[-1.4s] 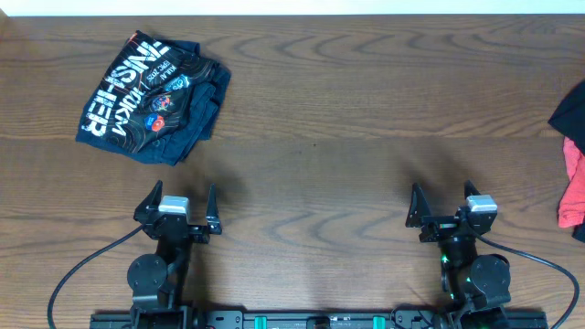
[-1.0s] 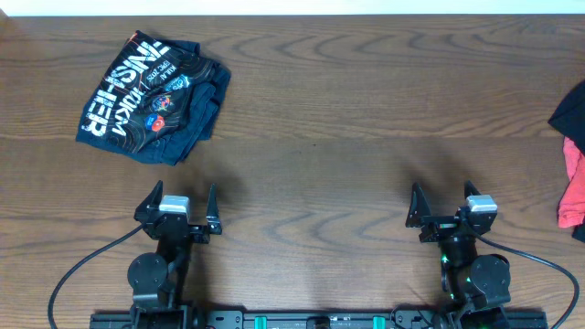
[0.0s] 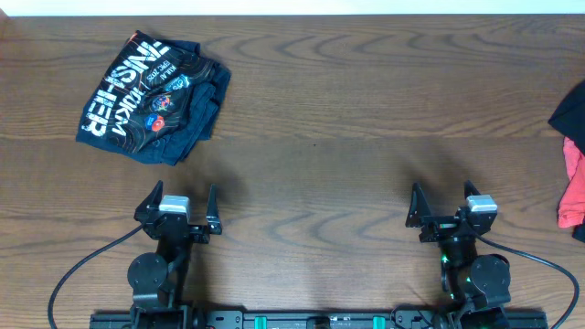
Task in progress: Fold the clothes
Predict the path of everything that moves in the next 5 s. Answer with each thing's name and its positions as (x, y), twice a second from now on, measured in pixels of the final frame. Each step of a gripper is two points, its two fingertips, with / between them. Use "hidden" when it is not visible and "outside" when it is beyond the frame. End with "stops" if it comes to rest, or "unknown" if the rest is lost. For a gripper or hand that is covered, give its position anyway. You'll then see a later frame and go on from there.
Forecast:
black polo shirt: (574, 123) (574, 123) (574, 123) (574, 123) (574, 123) (574, 123) (574, 123) (574, 123) (573, 111) (545, 115) (475, 155)
red printed shirt: (574, 178) (574, 178) (574, 178) (574, 178) (574, 178) (574, 178) (574, 178) (574, 178) (572, 171) (570, 163) (568, 161)
robot's left gripper: (165, 183)/(213, 187) (166, 184)/(213, 186) (179, 188)/(222, 189) (162, 170)/(210, 162) (170, 160)/(216, 150) (171, 159)/(217, 150) (171, 163)/(217, 153) (172, 167)/(218, 157) (172, 167)/(218, 157) (172, 169)/(218, 159) (172, 174)/(218, 164)
robot's right gripper: (415, 184)/(462, 182) (410, 186)/(457, 182) (394, 194)/(437, 181) (389, 163)/(434, 154) (422, 103)/(465, 111) (532, 87)/(561, 109) (540, 112)/(568, 132) (543, 113)/(569, 130) (558, 121)/(558, 121) (554, 44)/(554, 44) (385, 51)/(385, 51)

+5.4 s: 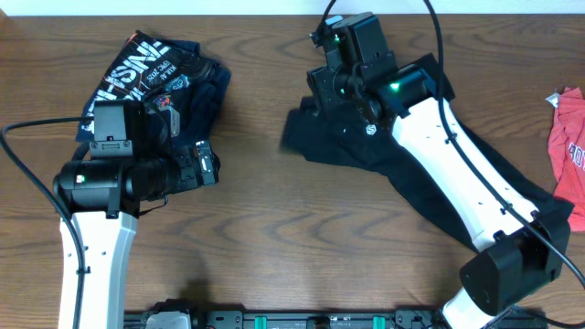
black polo shirt: (430, 155) (430, 160) (427, 163) (393, 163) (358, 166) (358, 166) (358, 166) (358, 166) (358, 166) (358, 166) (358, 173)
robot's left gripper: (172, 174)/(218, 164) (208, 165)/(231, 164) (228, 170)/(236, 169) (217, 170)/(237, 170) (215, 162)/(242, 162) (238, 143)/(268, 143) (234, 155)/(264, 157) (232, 162)/(263, 165) (232, 161)/(264, 163) (232, 161)/(264, 163) (244, 132)/(283, 136)
robot's right gripper: (311, 80)/(337, 70) (414, 74)/(417, 74) (350, 122)/(350, 122) (270, 167)/(270, 167) (382, 96)/(399, 100) (404, 97)/(421, 102) (320, 83)/(338, 78) (337, 91)/(362, 88) (334, 94)/(355, 92) (335, 104)/(335, 104) (330, 99)/(330, 99)

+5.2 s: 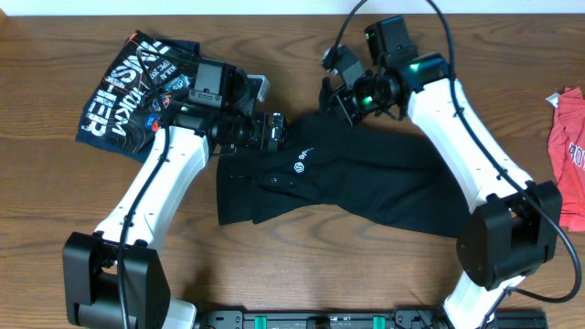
black polo shirt: (358, 175) (358, 177) (358, 178) (358, 179) (358, 177) (358, 176) (358, 175) (358, 175) (358, 175) (359, 172) (361, 160)
robot's left gripper: (253, 129)/(290, 134) (273, 121)/(305, 132) (280, 113)/(312, 116) (286, 118)/(310, 109) (306, 115)/(306, 114) (289, 106)/(290, 106) (260, 89)/(261, 89) (248, 98)/(249, 97) (247, 99)/(248, 98) (247, 102)/(248, 102) (244, 92)/(244, 92)
robot's right gripper: (323, 110)/(323, 110) (320, 125)/(320, 125) (310, 143)/(310, 143) (306, 142)/(306, 142) (308, 137)/(308, 137) (332, 117)/(334, 115) (383, 104)/(398, 102) (415, 124)/(436, 128) (406, 131)/(423, 133) (415, 133)/(415, 133) (488, 89)/(488, 89)

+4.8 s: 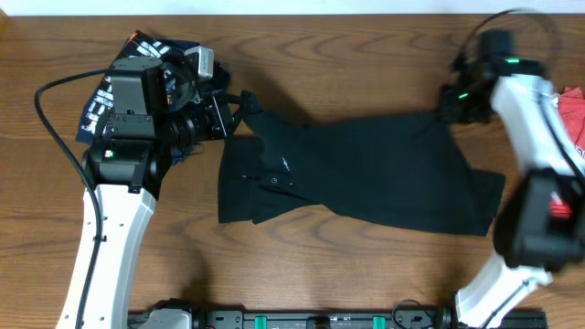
black polo shirt: (361, 169) (362, 147) (359, 167) (362, 159) (382, 66) (375, 87) (367, 107) (367, 124) (362, 146) (360, 151) (360, 151)
robot's left gripper: (247, 102)/(248, 101) (226, 85)/(227, 85) (166, 136)/(167, 137) (182, 36)/(184, 36) outside (224, 65)/(225, 65) (228, 132)/(229, 132) (228, 202)/(229, 202) (218, 231)/(228, 231) (225, 190)/(244, 190) (229, 151)/(248, 152)
robot's right gripper: (447, 109)/(447, 109) (536, 86)/(536, 86) outside (577, 57)/(577, 57) outside (537, 75)/(537, 75) (485, 167)/(485, 167) (491, 192)/(491, 192) (490, 198)/(508, 210) (489, 156)/(505, 168) (462, 141)/(478, 152)

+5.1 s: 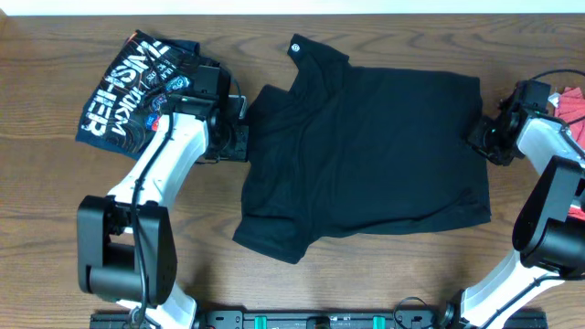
robot's left gripper: (229, 151)/(247, 153) (229, 149)/(249, 151) (247, 148)/(249, 148) (218, 167)/(228, 167) (208, 137)/(230, 137) (234, 114)/(252, 114) (252, 113)/(252, 113) (250, 107)/(254, 107) (251, 116)/(252, 116) (225, 114)/(226, 114) (206, 89)/(219, 90)
robot's right gripper: (466, 141)/(480, 150) (492, 150)/(492, 150) (497, 152)/(497, 152) (506, 156)/(509, 158) (500, 133)/(513, 141) (479, 102)/(492, 109) (473, 99)/(473, 99) (472, 79)/(473, 79) (492, 81)/(492, 81) (481, 104)/(481, 104) (496, 159)/(500, 163)

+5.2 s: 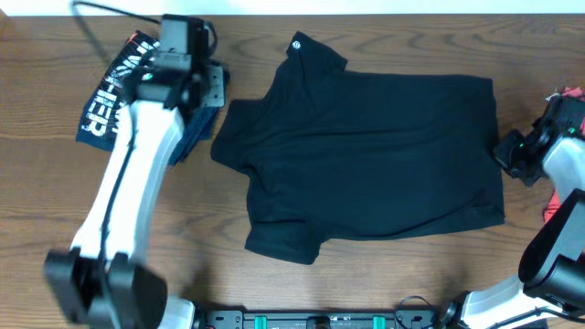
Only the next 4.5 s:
black polo shirt: (363, 154) (374, 156) (381, 158) (380, 158) (379, 159) (378, 160) (378, 160) (378, 160) (378, 155) (380, 148)
robot's left gripper: (192, 86)/(212, 86) (198, 147)/(228, 146) (235, 214)/(258, 211) (253, 254)/(273, 253) (266, 256)/(267, 256) (263, 252)/(264, 252) (264, 250)/(265, 250) (264, 250)/(265, 250) (265, 250)/(266, 250) (276, 215)/(277, 215)
robot's right gripper: (497, 159)/(498, 160) (508, 181)/(508, 181) (499, 157)/(508, 168) (494, 168)/(505, 182) (492, 176)/(504, 191) (496, 198)/(510, 216) (481, 218)/(493, 233) (484, 231)/(484, 231) (505, 211)/(505, 211) (512, 198)/(512, 198)

